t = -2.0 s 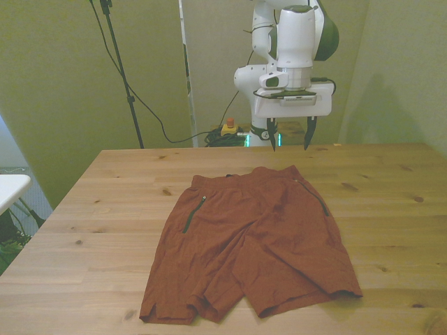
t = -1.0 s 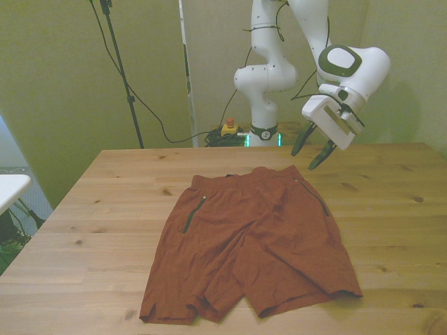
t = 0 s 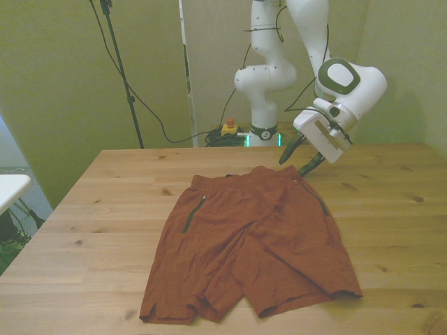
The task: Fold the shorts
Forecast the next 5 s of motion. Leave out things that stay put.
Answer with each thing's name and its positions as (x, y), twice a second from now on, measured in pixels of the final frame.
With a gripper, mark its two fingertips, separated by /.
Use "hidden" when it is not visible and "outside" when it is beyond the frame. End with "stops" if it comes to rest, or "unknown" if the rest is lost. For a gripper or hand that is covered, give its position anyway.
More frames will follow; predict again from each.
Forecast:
rust-brown shorts: (249, 246) (249, 246) (249, 246) (249, 246) (250, 244) (247, 241) (242, 243) (236, 245) (232, 246) stops
gripper: (283, 162)/(298, 175) (281, 165)/(296, 178) (284, 172)/(292, 178) (288, 177)/(290, 178) (295, 161)/(295, 161) (270, 142)/(270, 142) (235, 139)/(235, 139) (207, 167)/(207, 167) (201, 167)/(202, 167) (187, 159)/(198, 158) (183, 159)/(206, 156)

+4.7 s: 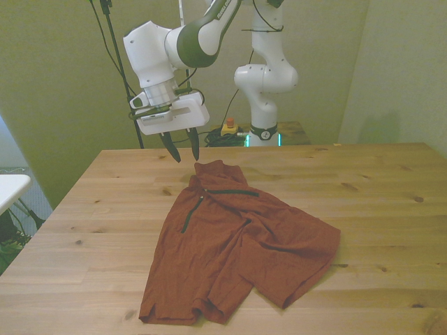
gripper: (180, 160)/(195, 159) (199, 147)/(228, 145) (255, 170)/(283, 174) (296, 182)/(307, 190) (289, 185)/(296, 194) (281, 197)/(290, 206) (280, 211)/(291, 220) (290, 220)/(299, 226) (301, 223)/(306, 226) (304, 223)/(304, 223) (286, 197)/(286, 197)

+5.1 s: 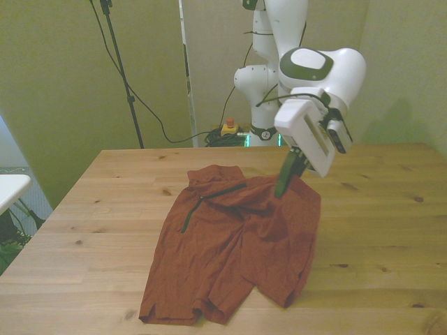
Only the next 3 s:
rust-brown shorts: (232, 240) (206, 251) (201, 252) (189, 247) (188, 251) (191, 256) (191, 256)
gripper: (270, 192)/(270, 192) (188, 183)/(188, 183) (152, 206)/(152, 206) (109, 198)/(120, 205) (54, 170)/(85, 189) (145, 159)/(188, 171) (239, 131)/(271, 125)

